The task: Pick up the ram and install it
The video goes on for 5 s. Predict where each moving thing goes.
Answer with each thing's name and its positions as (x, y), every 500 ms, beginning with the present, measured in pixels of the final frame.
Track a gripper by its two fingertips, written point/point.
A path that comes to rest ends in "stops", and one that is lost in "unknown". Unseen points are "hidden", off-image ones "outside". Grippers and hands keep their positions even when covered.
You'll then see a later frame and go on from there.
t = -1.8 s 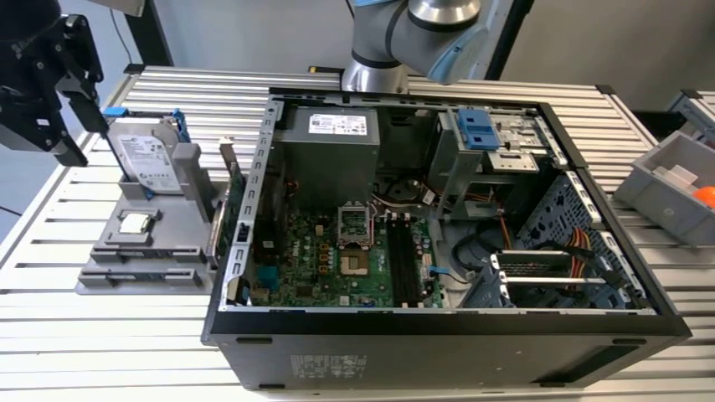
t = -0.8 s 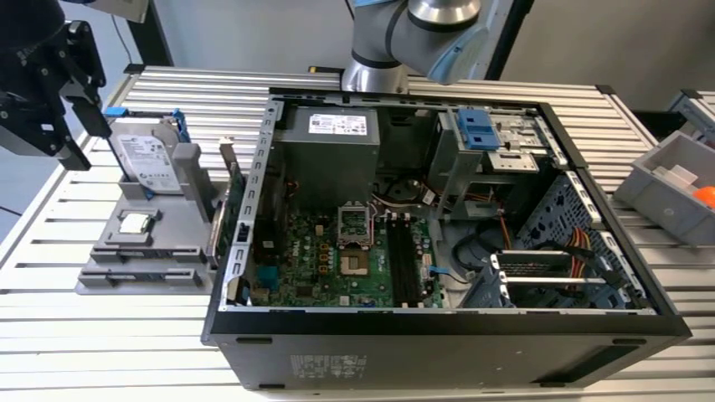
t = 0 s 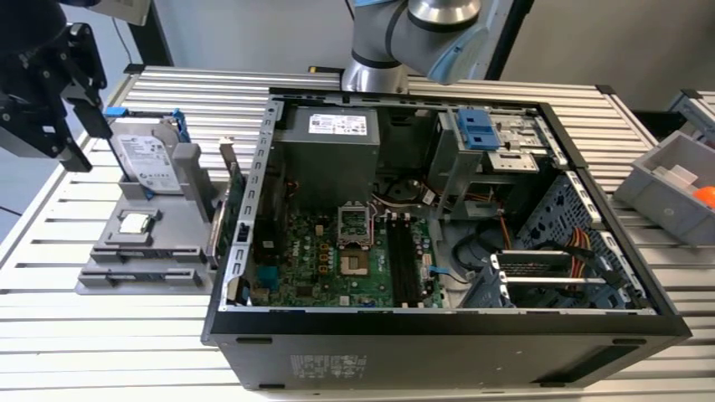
gripper: (103, 115)/(65, 177) (104, 116)/(65, 178) (104, 117)/(66, 178) (105, 119)/(67, 181) (107, 122)/(69, 184) (108, 125)/(72, 187) (110, 128)/(73, 189) (111, 131)/(75, 192) (112, 133)/(77, 194) stops

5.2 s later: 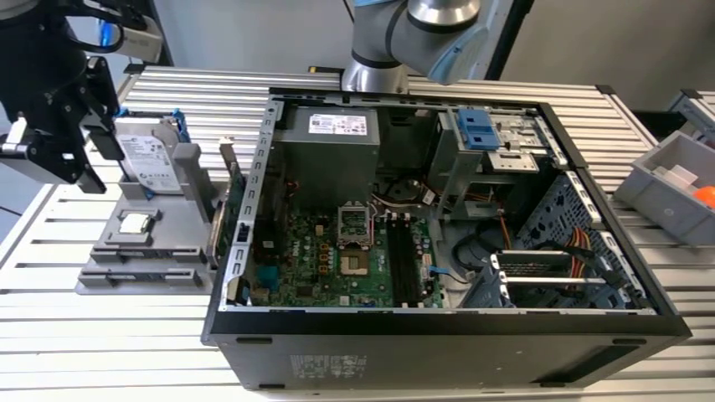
gripper: (115, 138)/(81, 199) (117, 142)/(83, 202) (118, 145)/(85, 205) (119, 149)/(86, 210) (121, 154)/(88, 215) (123, 159)/(91, 220) (125, 162)/(93, 223) (126, 165)/(96, 226) stops

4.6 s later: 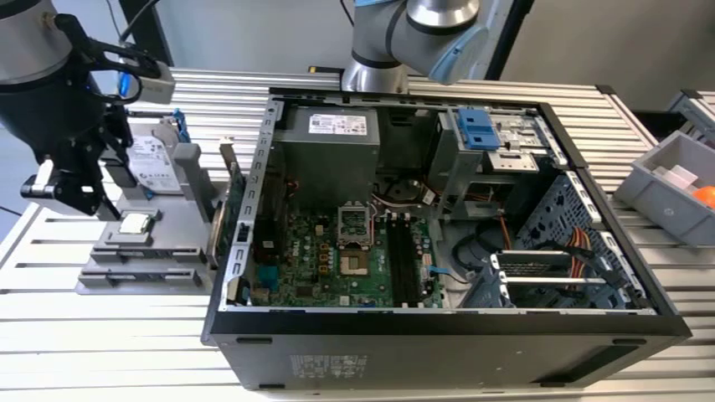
gripper: (127, 167)/(97, 228) (129, 170)/(99, 231) (130, 173)/(101, 233) (132, 176)/(103, 236) (133, 179)/(104, 239) (134, 184)/(105, 244) (134, 190)/(105, 251) (134, 196)/(106, 257) (135, 201)/(107, 262) (136, 206)/(108, 267) (136, 211)/(108, 272)

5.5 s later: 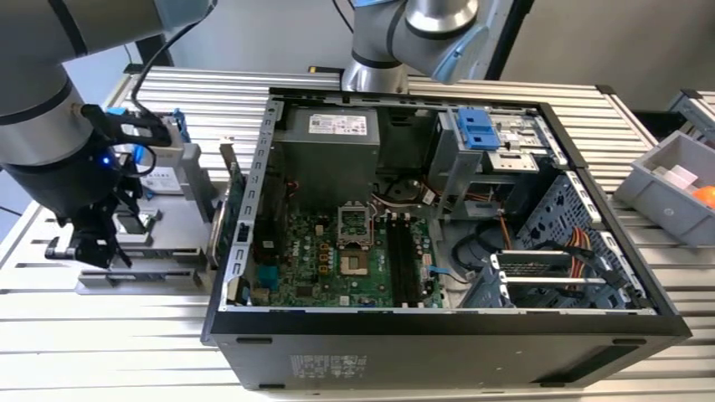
gripper: (137, 216)/(109, 277) (138, 220)/(111, 281) (138, 224)/(112, 285) (138, 228)/(112, 289) (139, 231)/(114, 292) (138, 235)/(113, 295) (136, 238)/(114, 298) (137, 240)/(116, 300) (141, 247)/(122, 306) stops

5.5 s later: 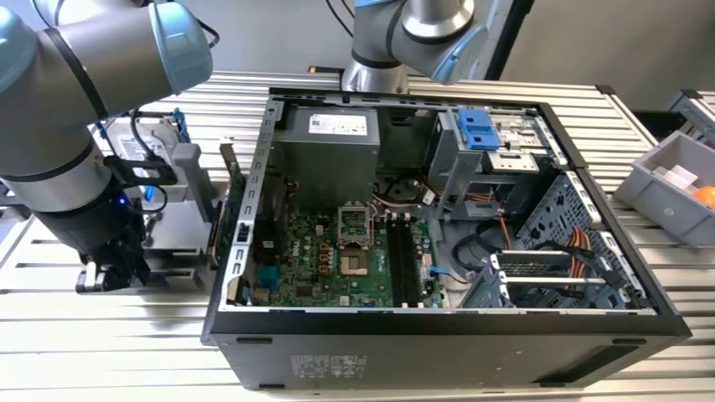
gripper: (142, 248)/(122, 307) (142, 248)/(122, 306) (143, 244)/(124, 303) (143, 243)/(125, 302) (142, 245)/(124, 305) (142, 245)/(123, 305) (142, 246)/(123, 305) (137, 278)/(137, 278) stops

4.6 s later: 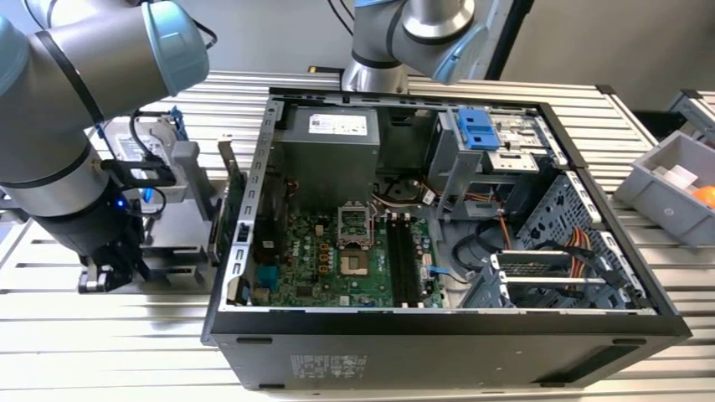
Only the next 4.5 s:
RAM stick: (140, 274) (140, 274) (139, 273) (137, 270) (134, 268) (132, 265) (130, 262) (127, 260) (125, 257) (123, 255)
gripper: (137, 278)/(137, 278) (137, 278)/(137, 278) (137, 278)/(137, 278) (136, 277)/(136, 277) (133, 274)/(133, 274) (131, 271)/(131, 271) (129, 268)/(129, 268) (128, 266)/(128, 266) (126, 262)/(126, 262) (125, 259)/(125, 259)

